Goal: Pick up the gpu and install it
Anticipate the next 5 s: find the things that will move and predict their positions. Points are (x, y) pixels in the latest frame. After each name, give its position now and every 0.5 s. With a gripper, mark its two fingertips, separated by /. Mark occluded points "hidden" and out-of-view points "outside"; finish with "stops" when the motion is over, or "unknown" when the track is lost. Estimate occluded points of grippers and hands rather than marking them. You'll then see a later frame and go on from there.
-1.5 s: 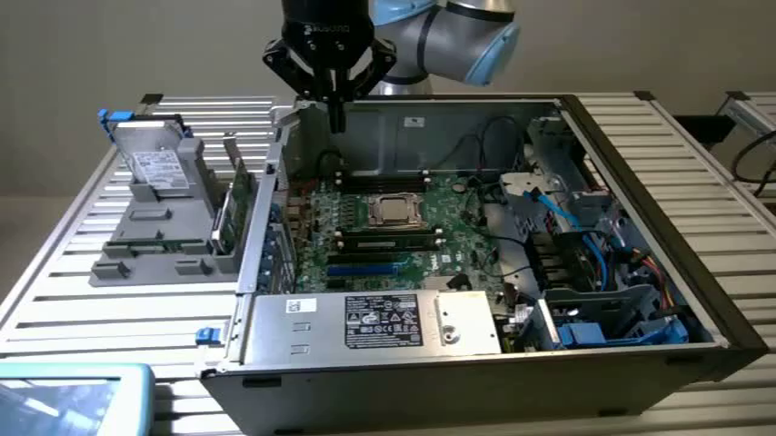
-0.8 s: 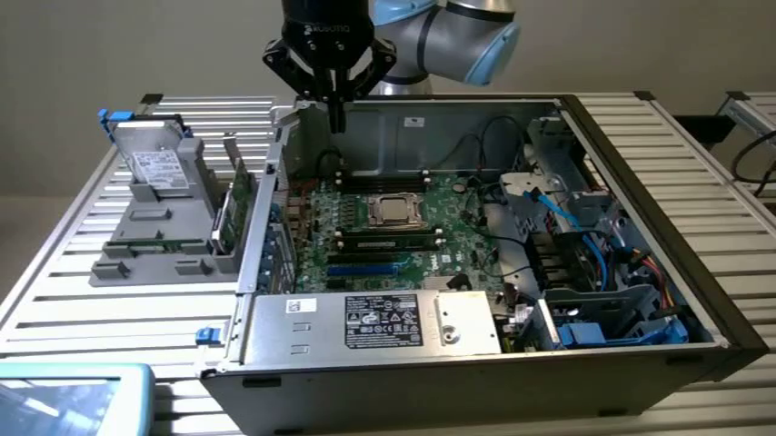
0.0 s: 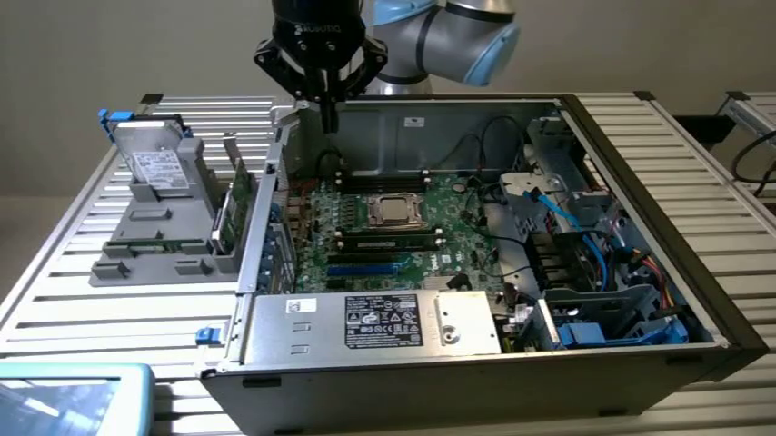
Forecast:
gripper: (331, 125)/(330, 125) (312, 126)/(310, 126) (292, 126)/(290, 126) (271, 127)/(269, 127) (251, 126)/(249, 126) (230, 126)/(229, 126) (212, 125)/(211, 125) (198, 123)/(196, 123) (187, 121)/(185, 121) stops

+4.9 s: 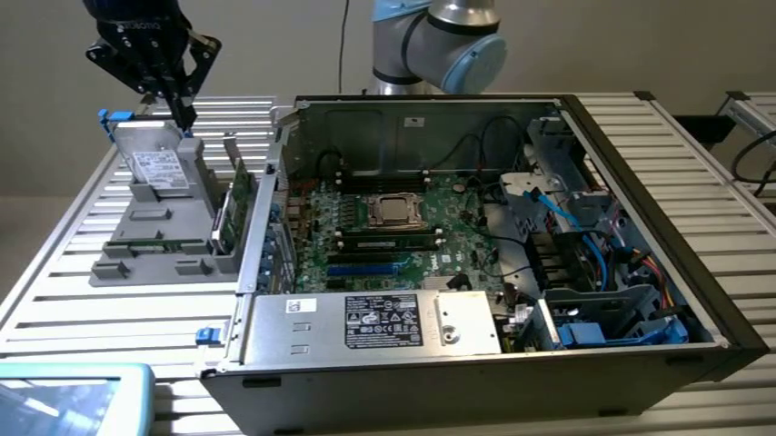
gripper: (187, 119)/(185, 119) (187, 119)/(185, 119) (187, 119)/(185, 119) (192, 120)/(180, 119) (199, 119)/(170, 119) (200, 120)/(170, 121) (200, 124)/(170, 126) (201, 133)/(170, 135) (207, 140)/(171, 141) (209, 147)/(174, 147) (211, 153)/(177, 153)

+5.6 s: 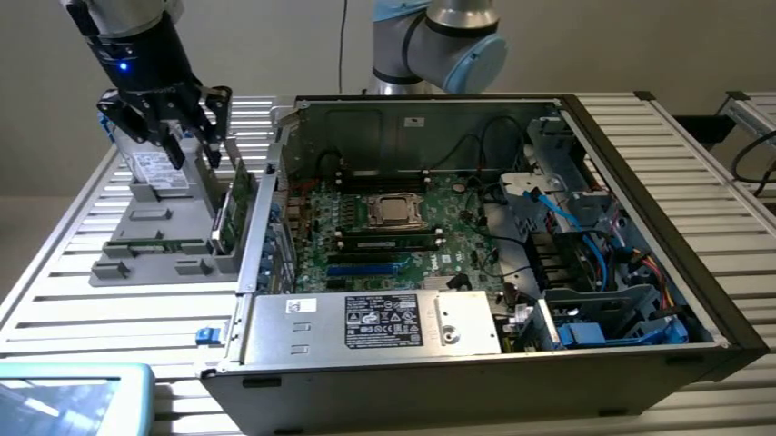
gripper: (214, 160)/(180, 161) (218, 166)/(185, 167) (222, 172)/(189, 173) (224, 178)/(191, 178) (225, 180)/(193, 181) (226, 182)/(194, 184) (227, 187)/(196, 189) (228, 192)/(197, 192) (231, 197)/(200, 197) (233, 201)/(203, 202) (235, 205)/(206, 205)

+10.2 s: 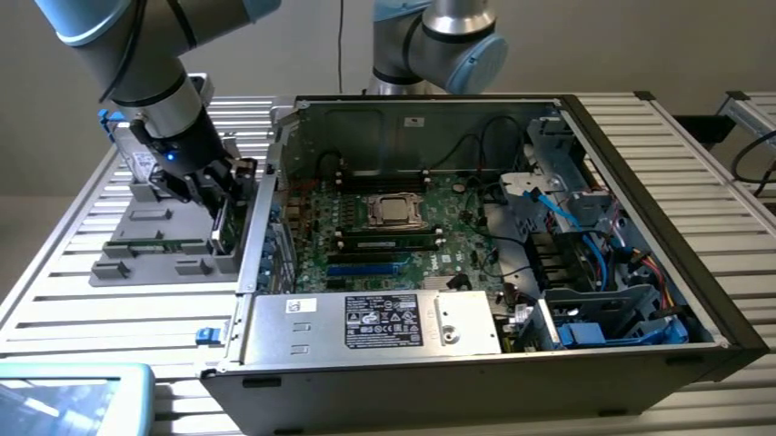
green graphics card: (232, 207) (231, 208) (230, 208) (230, 208) (229, 206) (226, 200) (221, 190) (217, 179) (212, 167) (208, 155) (202, 142)
gripper: (240, 211)/(217, 212) (238, 212)/(222, 212) (236, 212)/(224, 213) (236, 212)/(223, 213) (235, 210)/(222, 210) (232, 204)/(219, 205) (228, 194)/(215, 195) (224, 183)/(210, 183) (219, 170)/(205, 170) (214, 156)/(199, 157) (209, 142)/(194, 142)

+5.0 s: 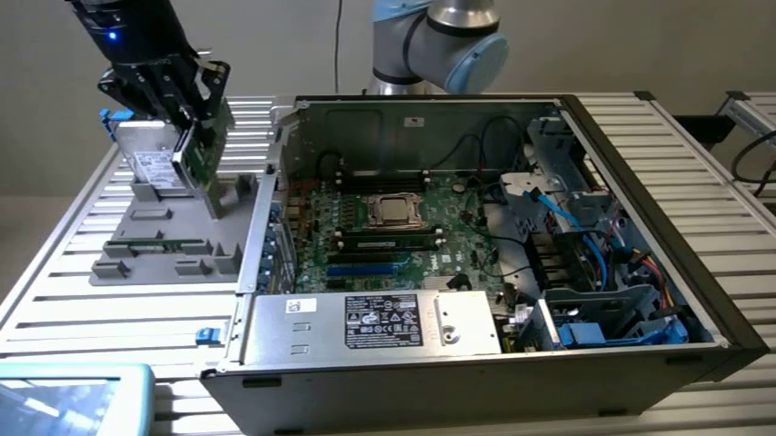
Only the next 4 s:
green graphics card: (202, 142) (198, 129) (198, 118) (205, 109) (212, 101) (219, 92) (231, 88) (252, 89) (272, 90)
gripper: (209, 142)/(194, 142) (203, 127)/(188, 128) (200, 112)/(184, 113) (203, 96)/(186, 96) (212, 85)/(194, 85) (224, 80)/(206, 79) (236, 80)/(218, 80) (257, 81)/(239, 80) (278, 82)/(260, 81)

